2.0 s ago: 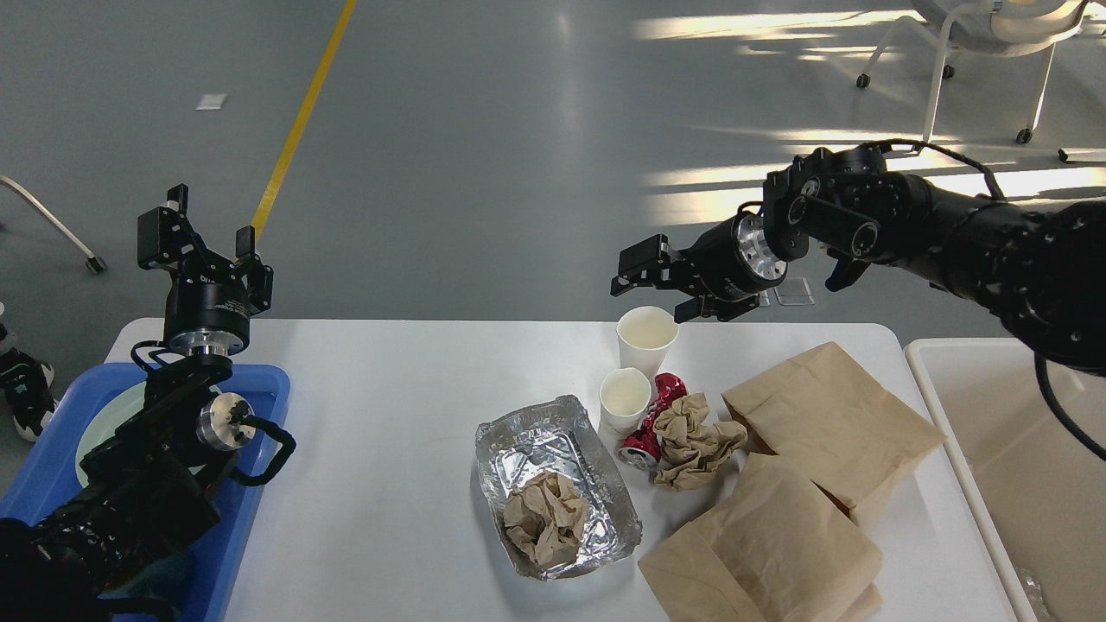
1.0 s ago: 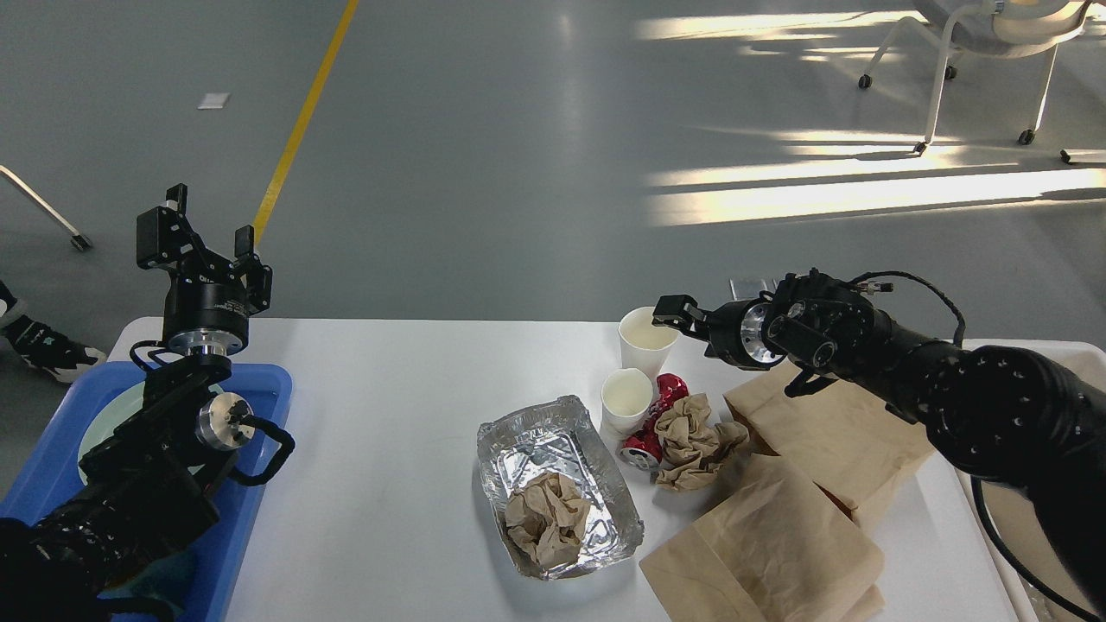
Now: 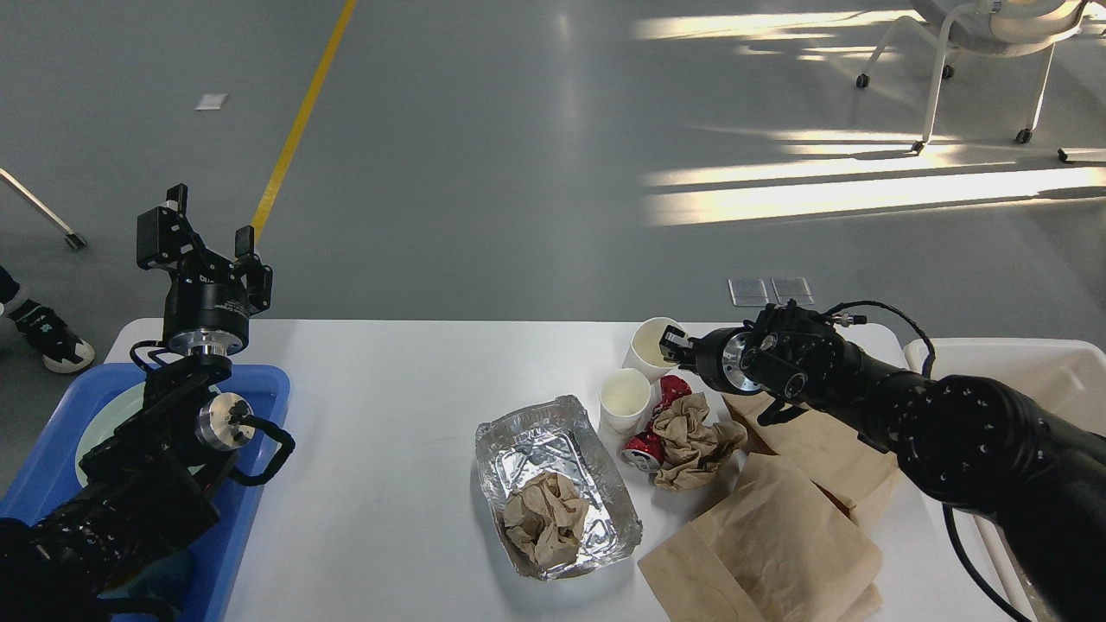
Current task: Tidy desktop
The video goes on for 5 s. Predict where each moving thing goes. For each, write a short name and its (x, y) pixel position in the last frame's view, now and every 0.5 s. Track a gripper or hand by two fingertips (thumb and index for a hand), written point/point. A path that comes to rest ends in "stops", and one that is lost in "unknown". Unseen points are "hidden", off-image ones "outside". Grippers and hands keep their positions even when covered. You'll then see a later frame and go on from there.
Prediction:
white paper cup: (650, 349) (641, 292) (709, 100) (977, 227) (1044, 420) (979, 481) (982, 492) stops
right gripper: (664, 344)/(672, 354) (660, 277)/(667, 296) (752, 93)/(745, 110) (1017, 216)/(1010, 240) (1061, 396)/(1083, 425) (994, 390)/(1041, 426) (877, 300)/(946, 337) (768, 299)/(849, 327) (689, 377)/(763, 401) (660, 422)/(715, 447) (675, 433)/(696, 451)
human hand: outside outside outside outside outside outside outside outside outside (4, 135)/(21, 126) (15, 136)/(48, 118)

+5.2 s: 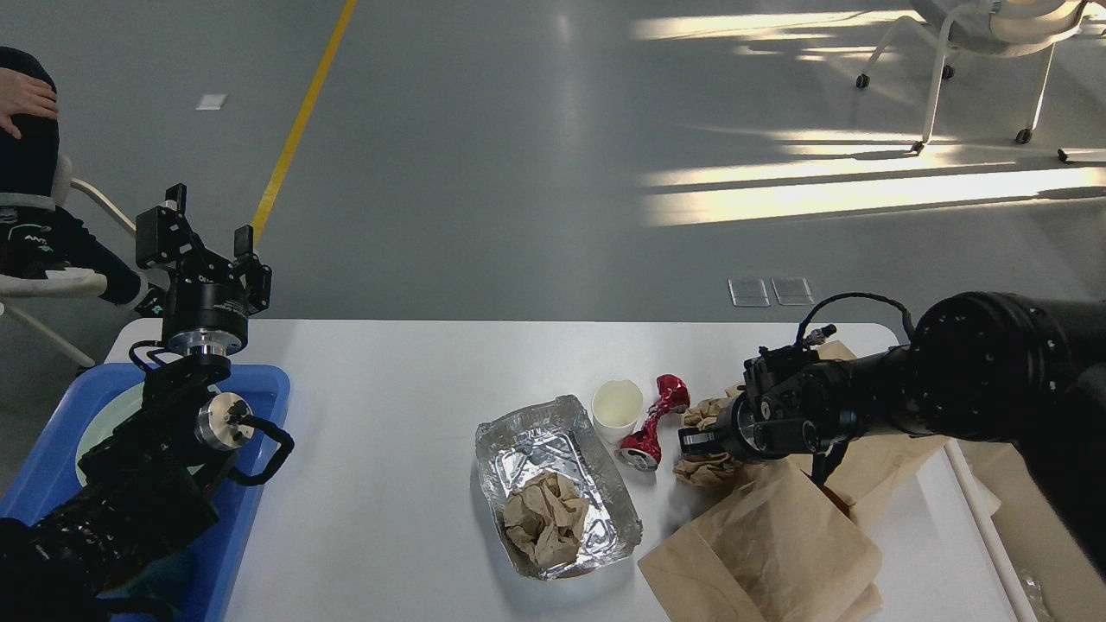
crumpled brown paper: (717, 442) (744, 387) (814, 270) (942, 253) (1059, 380) hidden hidden hidden hidden hidden hidden
right gripper: (681, 437)/(689, 453) (716, 366)/(722, 382) (804, 239)/(805, 260) (938, 221)/(939, 243) (1049, 348)/(1063, 382) (1046, 370)/(1082, 415) (936, 291)/(1003, 333) (830, 252)/(914, 290) (849, 344)/(929, 389) (882, 423)/(949, 479) (880, 402)/(924, 447)
human hand: (19, 136)/(57, 116) (72, 135)/(104, 115) (114, 135)/(138, 114) (127, 134)/(150, 112) (128, 134)/(149, 112) (129, 132)/(149, 111) (119, 147)/(140, 131) (103, 167)/(123, 157) (75, 174)/(96, 160) (47, 179)/(73, 163) (58, 175)/(83, 160)

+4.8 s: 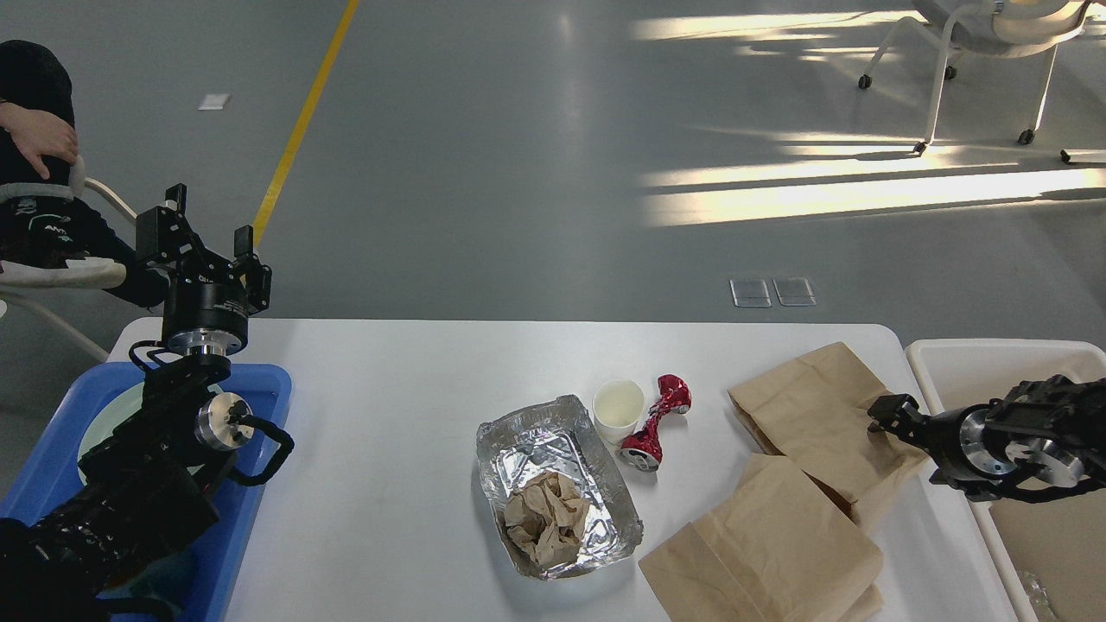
brown paper bag: (835, 428) (824, 406) (814, 387) (814, 387) (814, 387) (816, 386) (838, 381) (860, 249) (984, 182) (1021, 269) (1013, 379)
right gripper: (871, 420)/(930, 475) (894, 374)/(915, 405) (920, 316)/(930, 343) (889, 338)/(925, 375) (872, 360)/(914, 397) (864, 378)/(900, 409) (886, 361)/(897, 386) (944, 239)/(933, 259) (1084, 191)/(1076, 204) outside outside
human hand: (47, 176)/(74, 161) (74, 173)/(96, 158) (97, 169)/(117, 156) (117, 167)/(136, 152) (126, 165)/(145, 150) stops

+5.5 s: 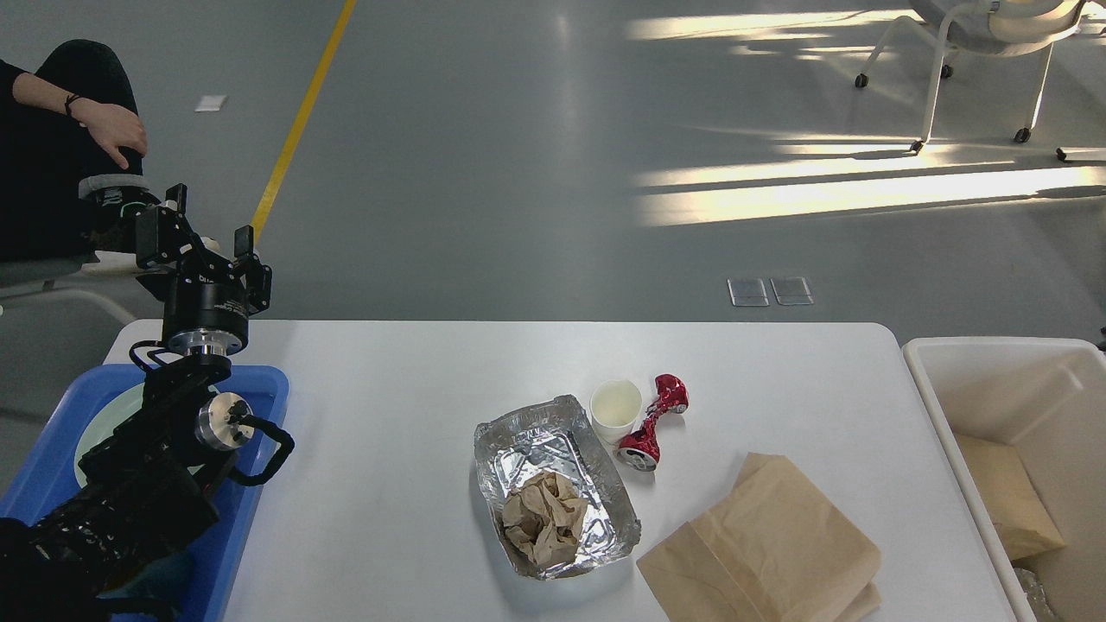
brown paper bag: (767, 553) (767, 553) (767, 553) (767, 553) (767, 553) (767, 553) (767, 553) (769, 553) (780, 553) (815, 463) (829, 240)
right gripper: outside (918, 263)/(973, 313) (755, 259)/(826, 285) (737, 345)/(822, 361) (739, 445)/(823, 469) (740, 499)/(823, 488) (708, 567)/(788, 542) (705, 595)/(772, 576) (716, 555)/(743, 566) (781, 434)/(798, 449) (858, 210)/(853, 229)

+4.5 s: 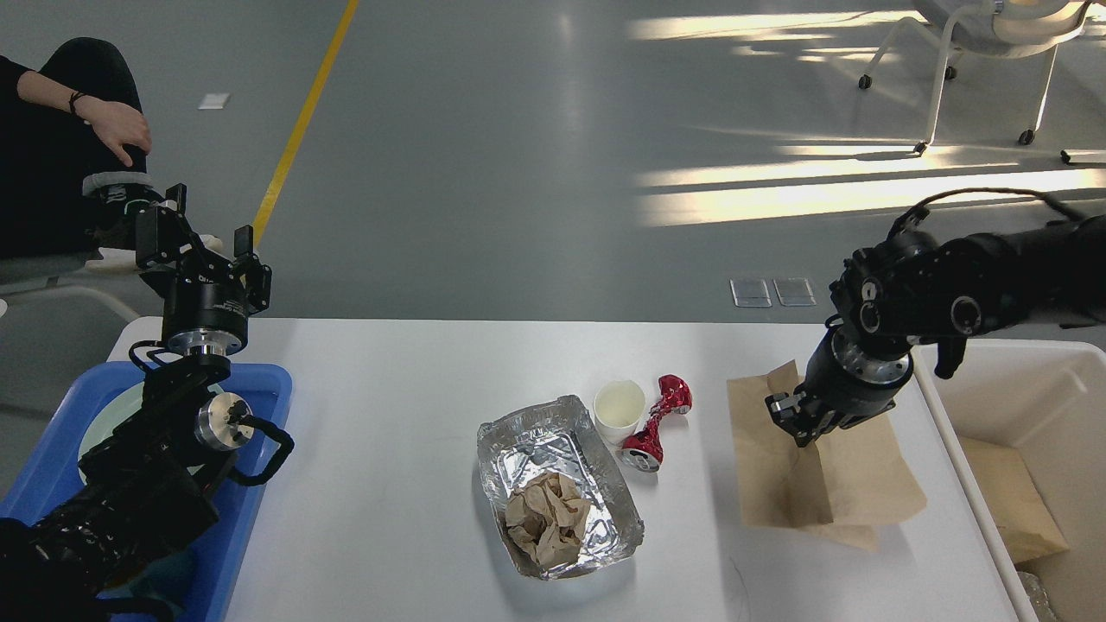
brown paper bag: (817, 456) (838, 235) (962, 190) (1070, 361) (1040, 534) stops
right gripper: (786, 425)/(802, 441) (868, 206)/(862, 226) (994, 155)/(983, 176) outside (1049, 298)/(1087, 321) (868, 249)/(933, 269) (697, 298)/(779, 304) (651, 390)/(715, 391) (605, 482)/(651, 478) (599, 499)/(631, 499) (601, 489)/(617, 498)

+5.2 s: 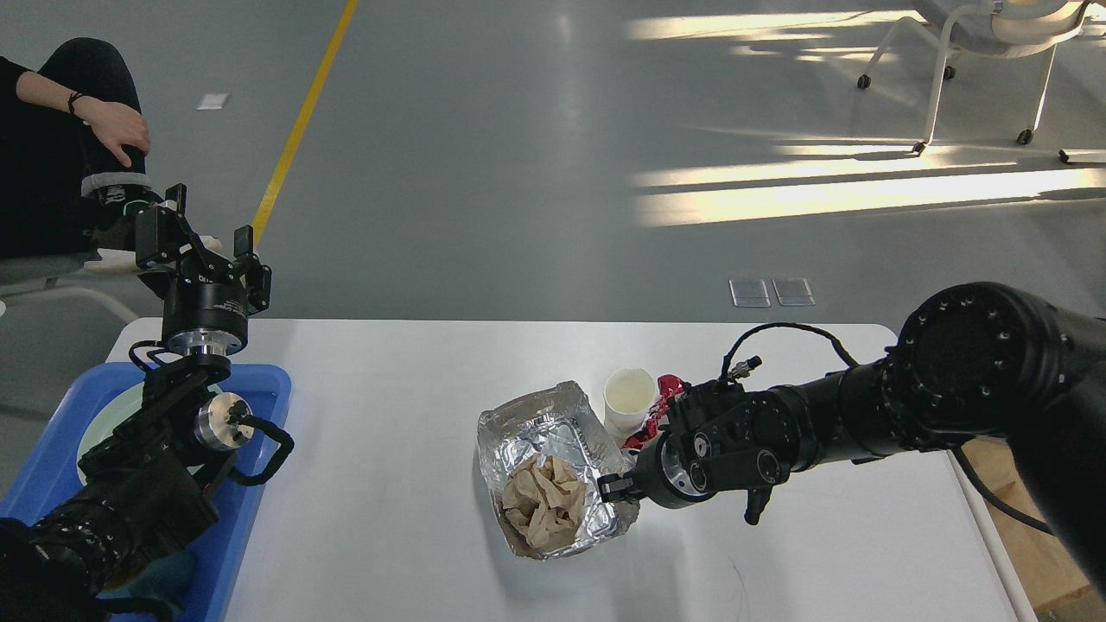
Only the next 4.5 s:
foil tray with crumpled paper: (555, 470) (593, 393) (645, 291) (821, 252) (950, 349) (1025, 428) (1002, 452) stops
right gripper: (601, 486)/(612, 498) (643, 413)/(651, 428) (700, 319)/(705, 337) (864, 293)/(863, 315) (1000, 368)/(1003, 390) (1052, 384)/(1069, 413) (941, 265)/(989, 314) (806, 223)/(876, 264) (698, 260)/(777, 290) (656, 366)/(723, 397)

